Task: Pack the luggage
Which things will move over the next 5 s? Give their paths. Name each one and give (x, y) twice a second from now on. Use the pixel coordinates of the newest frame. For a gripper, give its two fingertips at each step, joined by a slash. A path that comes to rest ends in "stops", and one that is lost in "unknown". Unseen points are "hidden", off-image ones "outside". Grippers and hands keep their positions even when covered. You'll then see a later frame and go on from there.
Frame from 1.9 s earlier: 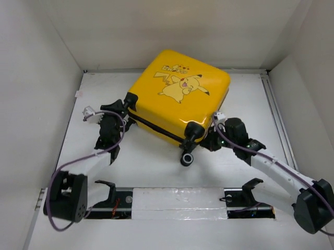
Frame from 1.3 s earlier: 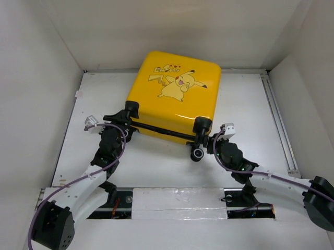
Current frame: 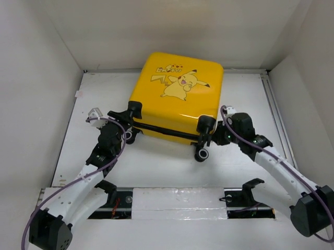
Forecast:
yellow Pikachu suitcase: (176, 98) (177, 99) (173, 98) (170, 99) (168, 99) stops
robot's left gripper: (120, 117)/(127, 111) (123, 117)/(130, 111) (120, 118)/(127, 112) (112, 122)/(128, 110) (137, 85)/(155, 79) (182, 126)/(199, 134) (186, 139)/(201, 147) (196, 143)/(198, 144) (195, 137)/(196, 138) (196, 132)/(198, 132) (179, 126)/(199, 130)
robot's right gripper: (209, 137)/(209, 137) (208, 140)/(208, 140) (208, 134)/(208, 134) (202, 138)/(202, 138) (199, 139)/(199, 139) (196, 140)/(199, 138) (195, 140)/(198, 139) (198, 138)/(198, 138) (198, 143)/(198, 143) (190, 145)/(190, 145) (188, 140)/(188, 140)

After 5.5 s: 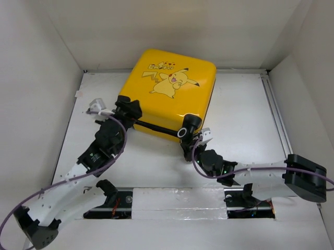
yellow Pikachu suitcase: (168, 96) (168, 97) (172, 96) (174, 96) (174, 95) (175, 94) (175, 94) (187, 93) stops
robot's left gripper: (123, 111)/(139, 100) (102, 122)/(114, 105) (109, 108)/(114, 102) (113, 104)/(124, 93) (111, 114)/(125, 100) (115, 111)/(127, 100) (119, 112)/(134, 100) (139, 122)/(157, 117) (135, 121)/(154, 116) (140, 119)/(155, 115) (147, 116)/(156, 114)
robot's right gripper: (180, 144)/(180, 144) (179, 145)/(179, 145) (177, 146)/(177, 146) (178, 148)/(178, 148) (177, 155)/(186, 149) (173, 139)/(189, 133) (177, 135)/(189, 132) (220, 118)/(225, 119) (222, 114)/(230, 116) (227, 117)/(233, 117) (205, 138)/(209, 137)

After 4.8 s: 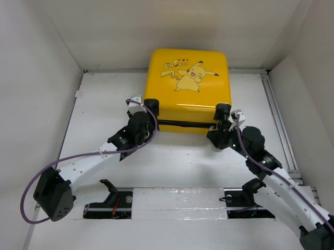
yellow Pikachu suitcase: (188, 92) (188, 92) (188, 91) (186, 90) (184, 90) (184, 90) (183, 90) (183, 90) stops
robot's left gripper: (146, 116)/(155, 114) (148, 117)/(157, 115) (152, 117)/(161, 116) (151, 119)/(160, 117) stops
robot's right gripper: (208, 134)/(209, 133) (209, 131)/(213, 131) (212, 124)/(219, 126) (213, 119)/(214, 119) (208, 121)/(209, 121) (190, 138)/(190, 138) (206, 125)/(213, 126) (203, 125)/(205, 125) (202, 124)/(202, 124) (201, 122)/(207, 123) (202, 124)/(207, 124)

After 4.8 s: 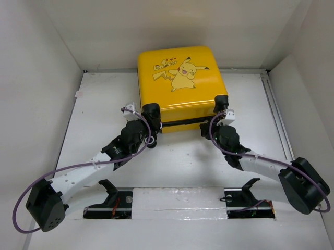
robot's right gripper: (201, 123)/(207, 124) (202, 120)/(206, 120) (202, 117)/(202, 117) (197, 118)/(201, 118) (199, 117)/(200, 117) (196, 119)/(196, 119) (200, 121)/(207, 121) (203, 121)/(212, 122) (204, 123)/(210, 123) (202, 122)/(205, 122) (202, 122)/(203, 122)

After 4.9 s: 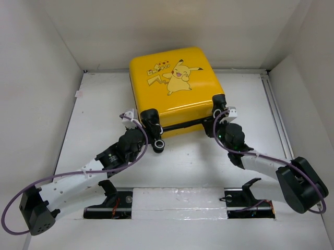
robot's left gripper: (150, 128)/(159, 126) (154, 127)/(164, 125) (162, 127)/(172, 125) (155, 123)/(165, 121) (156, 126)/(170, 124) (139, 121)/(147, 118) (151, 137)/(157, 136) (149, 135)/(156, 134) (152, 132)/(156, 132) (152, 131)/(154, 131) (149, 131)/(151, 131)
robot's right gripper: (202, 122)/(203, 122) (191, 129)/(191, 129) (157, 139)/(157, 139) (144, 135)/(144, 135) (145, 157)/(151, 153) (153, 160)/(162, 152) (173, 141)/(186, 134) (173, 141)/(186, 133) (173, 141)/(183, 134) (166, 131)/(179, 122) (151, 132)/(165, 124)

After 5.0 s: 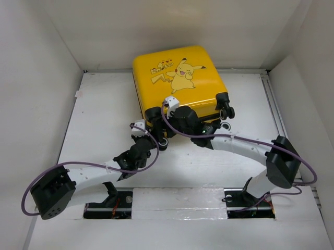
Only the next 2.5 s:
yellow Pikachu suitcase: (179, 91) (179, 90) (182, 93) (182, 96) (179, 100) (176, 105)
robot's left gripper: (150, 132)/(152, 131) (148, 131)/(151, 131) (149, 131)/(151, 131) (132, 119)/(137, 116) (109, 112)/(121, 100) (117, 114)/(132, 106)
robot's right gripper: (152, 131)/(165, 123) (152, 130)/(160, 125) (169, 136)/(177, 131) (170, 141)/(178, 135) (155, 146)/(164, 139) (156, 146)/(170, 131)

